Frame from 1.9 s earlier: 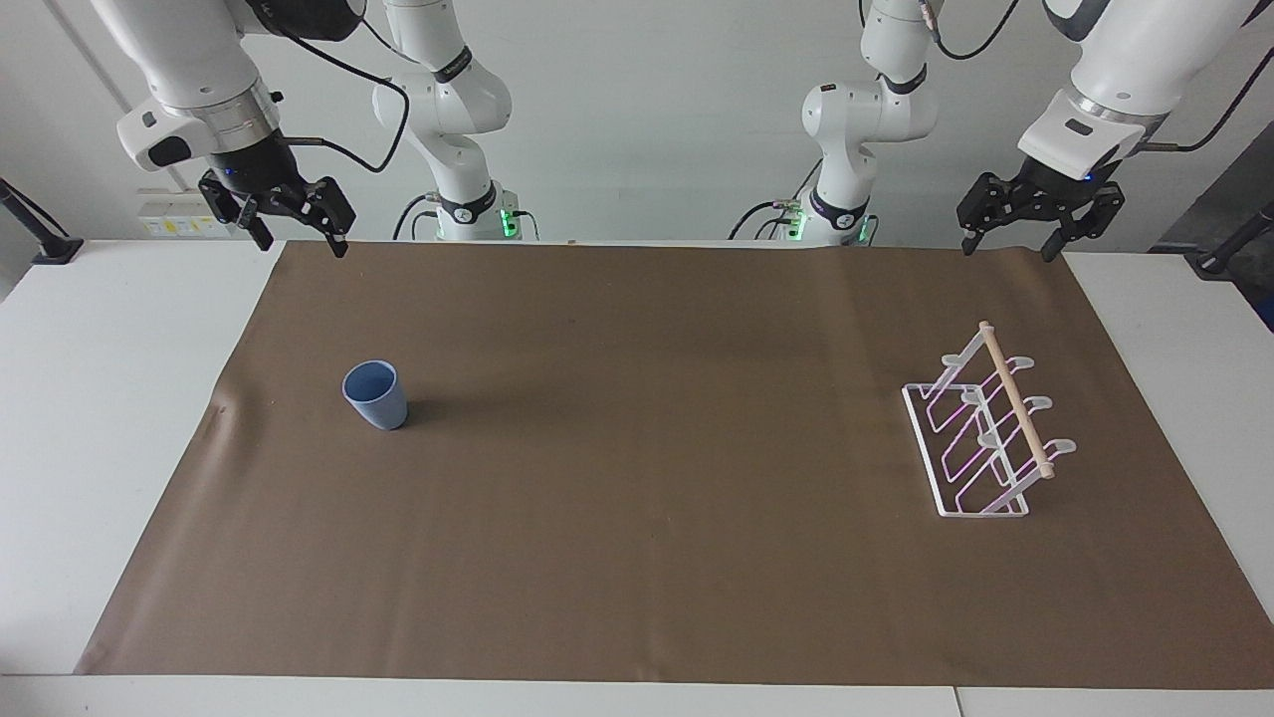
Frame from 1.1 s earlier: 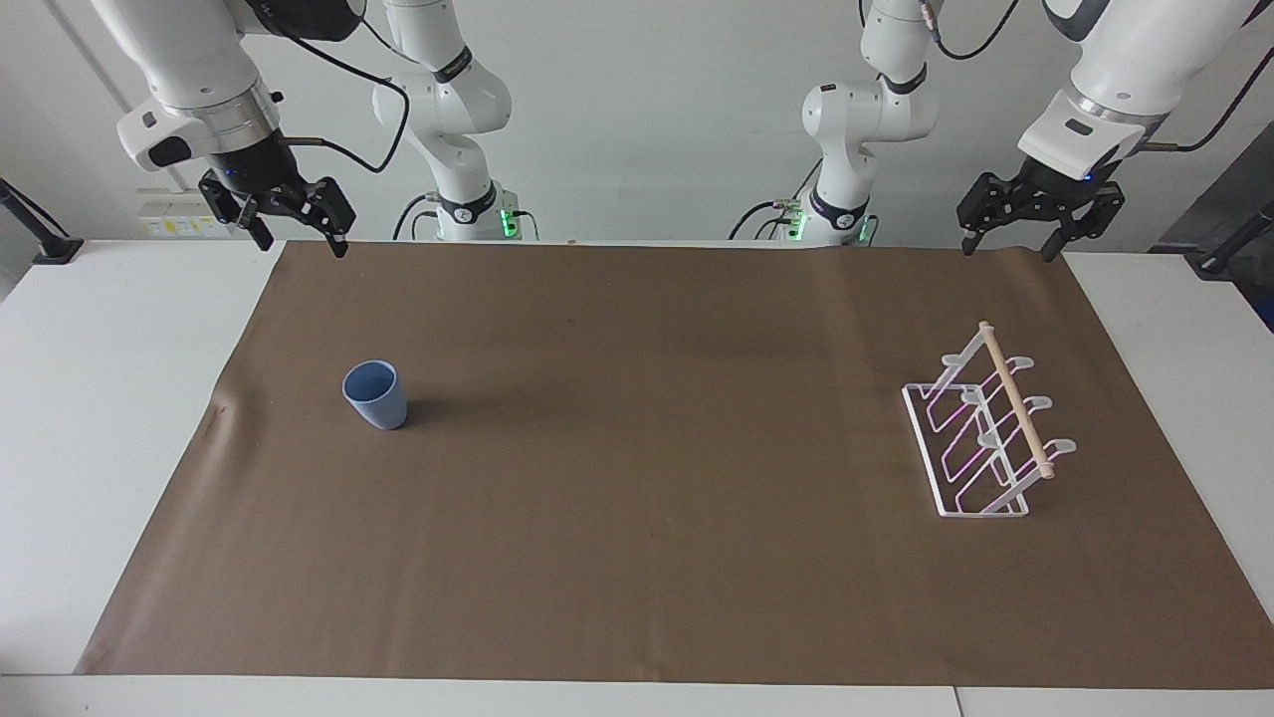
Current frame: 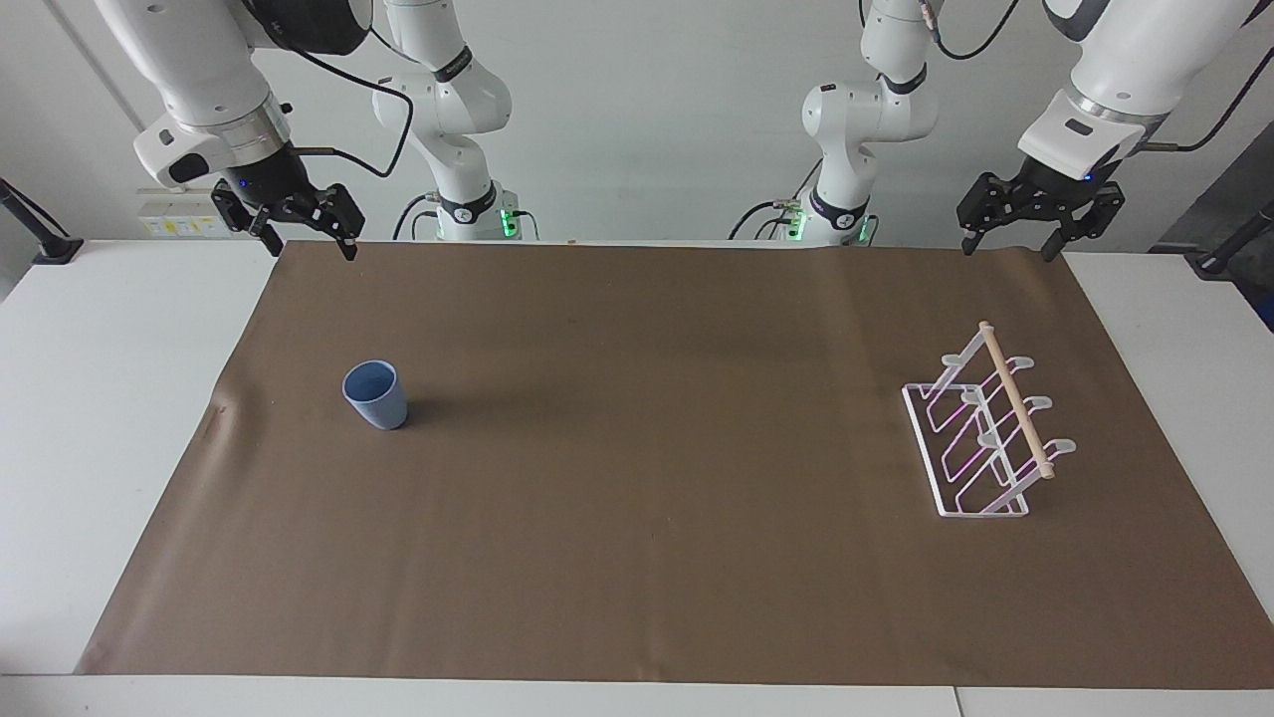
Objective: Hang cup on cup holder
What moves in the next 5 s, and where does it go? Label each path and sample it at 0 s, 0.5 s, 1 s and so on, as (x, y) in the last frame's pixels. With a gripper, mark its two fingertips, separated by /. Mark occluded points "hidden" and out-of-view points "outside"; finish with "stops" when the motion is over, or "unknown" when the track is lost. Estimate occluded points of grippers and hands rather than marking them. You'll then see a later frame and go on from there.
blue cup: (376, 394) (376, 394) (376, 394) (376, 394) (376, 394) (376, 394) (374, 396) (379, 388) (403, 371) (436, 349) (486, 320)
robot's right gripper: (281, 251)/(350, 255) (285, 275)/(353, 277) (285, 339)/(350, 338) (308, 389)/(368, 386) (322, 396)/(379, 390) (324, 402)/(374, 396) (350, 403)/(356, 403) (354, 395)/(357, 395) (373, 381)/(376, 381) (416, 359)/(419, 358) (472, 334)/(474, 332)

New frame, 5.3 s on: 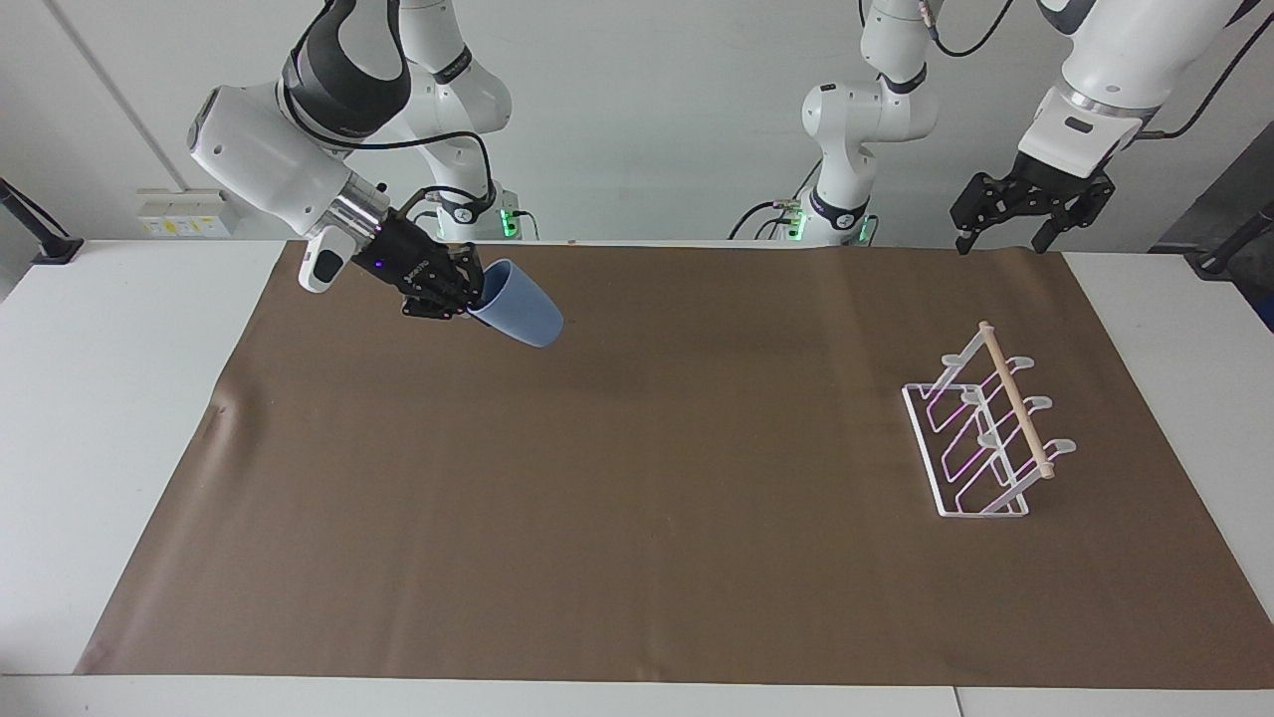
blue cup: (516, 303) (548, 265) (574, 224) (598, 202) (609, 185) (614, 172) (616, 171) (622, 172) (623, 169) (623, 178) (620, 181)
robot's left gripper: (966, 247)/(1038, 245) (905, 259)/(949, 244) (826, 254)/(833, 224) (747, 234)/(739, 188) (686, 241)/(675, 183) (669, 231)/(660, 172) (665, 227)/(657, 168) (660, 200)/(654, 141) (661, 198)/(652, 139) (660, 200)/(646, 142) (649, 219)/(634, 163)
robot's right gripper: (495, 320)/(497, 318) (528, 289)/(530, 287) (556, 248)/(558, 245) (581, 224)/(582, 222) (596, 203)/(597, 201) (600, 193)/(601, 191) (601, 190)/(602, 187) (608, 192)/(608, 190) (608, 191)/(609, 189) (607, 202)/(607, 199) (606, 204)/(607, 202)

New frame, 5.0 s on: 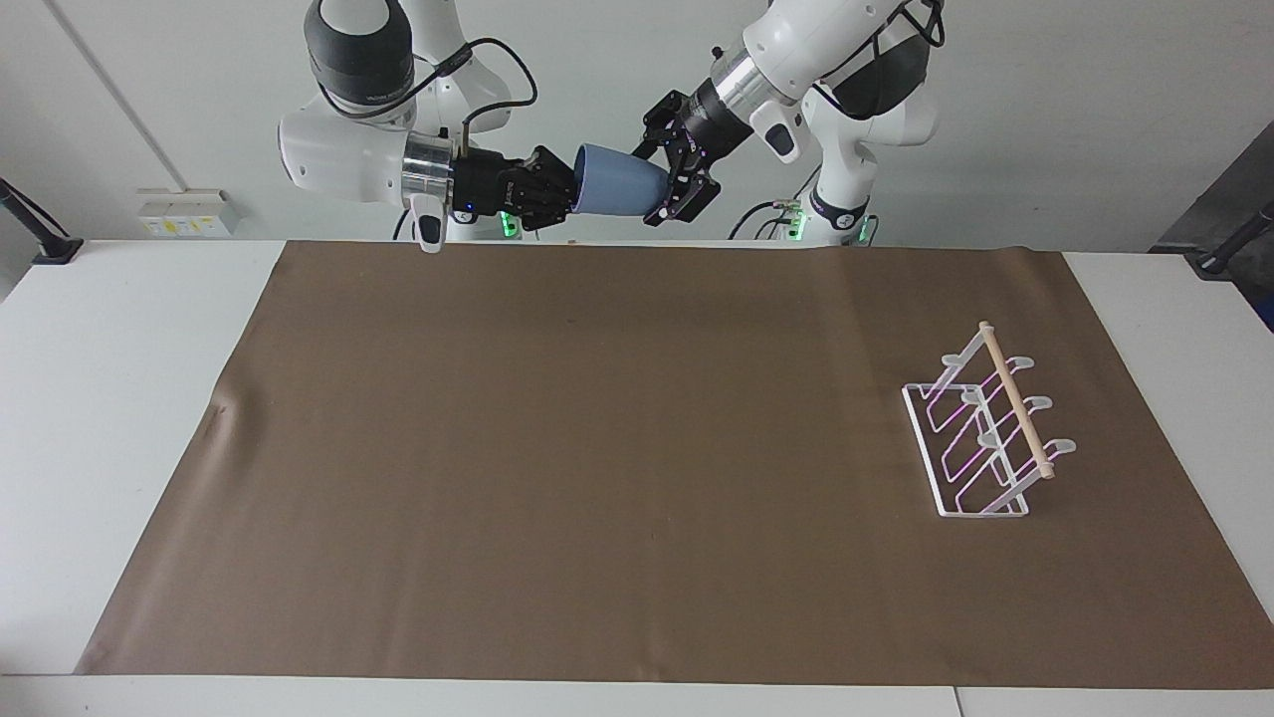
blue cup: (621, 181) (619, 181) (619, 183) (622, 188) (628, 195) (638, 204) (659, 215) (696, 231) (736, 247) (786, 270) (842, 291)
robot's left gripper: (650, 220)/(634, 164) (650, 215)/(634, 159) (646, 215)/(632, 173) (646, 216)/(632, 173) (657, 224)/(638, 182) (668, 231)/(649, 192) (685, 241)/(669, 205) (728, 257)/(718, 222) (764, 271)/(758, 239) (807, 291)/(808, 261) (868, 313)/(874, 284)
robot's right gripper: (606, 204)/(607, 202) (606, 204)/(607, 202) (605, 205)/(606, 203) (605, 206)/(606, 203) (593, 218)/(600, 197) (562, 215)/(566, 194) (485, 247)/(501, 219) (407, 287)/(447, 265) (340, 316)/(401, 305) (306, 320)/(378, 310) (255, 264)/(331, 259)

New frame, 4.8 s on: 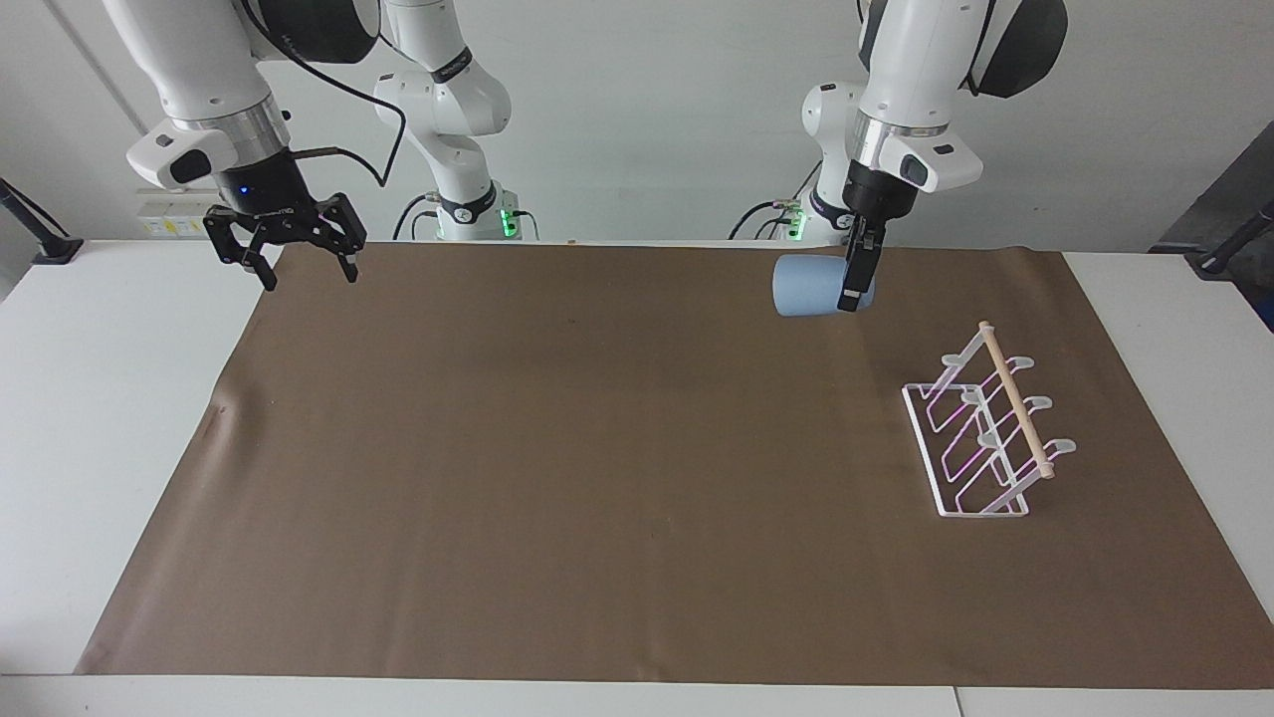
blue cup: (822, 285) (878, 303) (951, 323) (987, 356) (999, 375) (1001, 399) (1002, 430) (993, 436) (980, 438) (976, 441) (966, 453)
robot's left gripper: (848, 306)/(852, 277) (901, 322)/(910, 291) (982, 338)/(988, 306) (1028, 368)/(1028, 333) (1029, 385)/(1025, 346) (1041, 403)/(1030, 364) (1047, 436)/(1032, 395) (1040, 444)/(1024, 404) (1013, 443)/(999, 405) (1012, 444)/(997, 404) (1020, 443)/(1001, 394)
robot's right gripper: (275, 286)/(351, 278) (236, 256)/(308, 255) (242, 257)/(311, 259) (255, 240)/(323, 244) (257, 241)/(328, 246) (259, 239)/(330, 244) (262, 238)/(334, 242) (254, 217)/(327, 221) (258, 245)/(329, 250) (272, 263)/(341, 268) (266, 236)/(337, 240)

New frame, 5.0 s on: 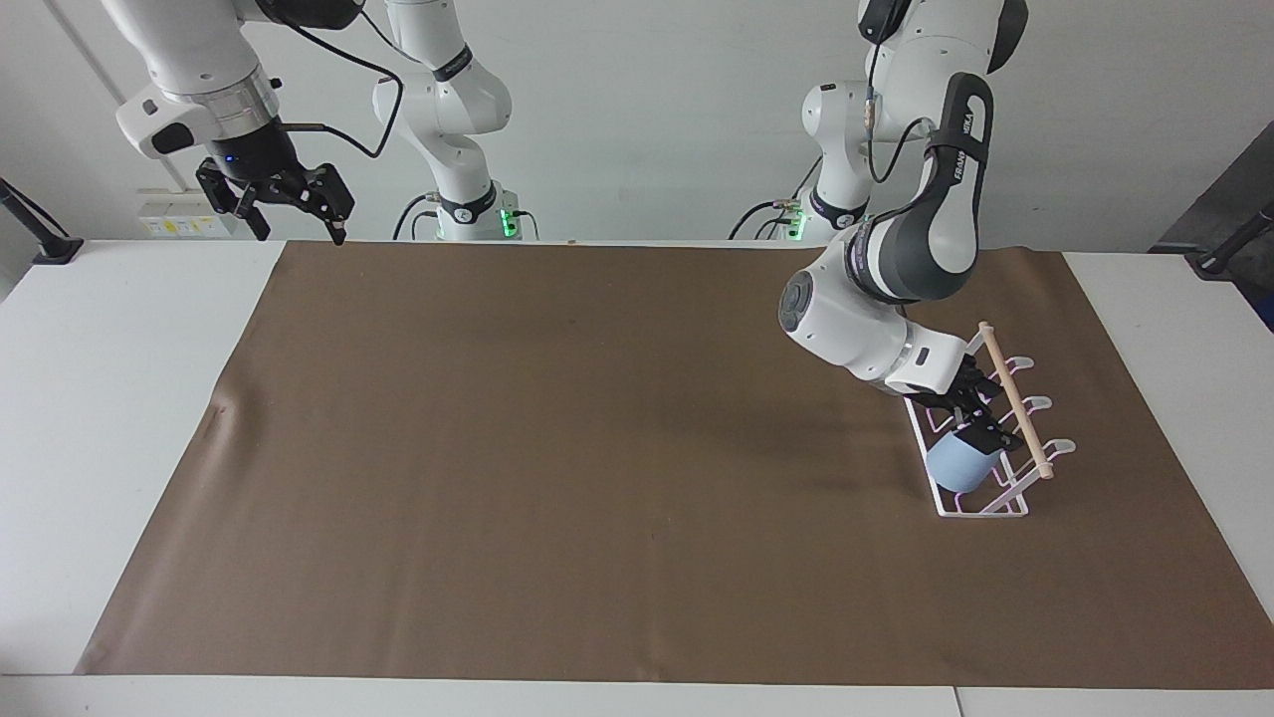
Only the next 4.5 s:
robot's left gripper: (1021, 442)/(1002, 393) (1006, 404)/(999, 347) (972, 350)/(987, 293) (944, 280)/(987, 237) (913, 265)/(975, 245) (905, 253)/(973, 244) (942, 222)/(1015, 224) (965, 204)/(1039, 214) (951, 216)/(1025, 226) (951, 224)/(1024, 234)

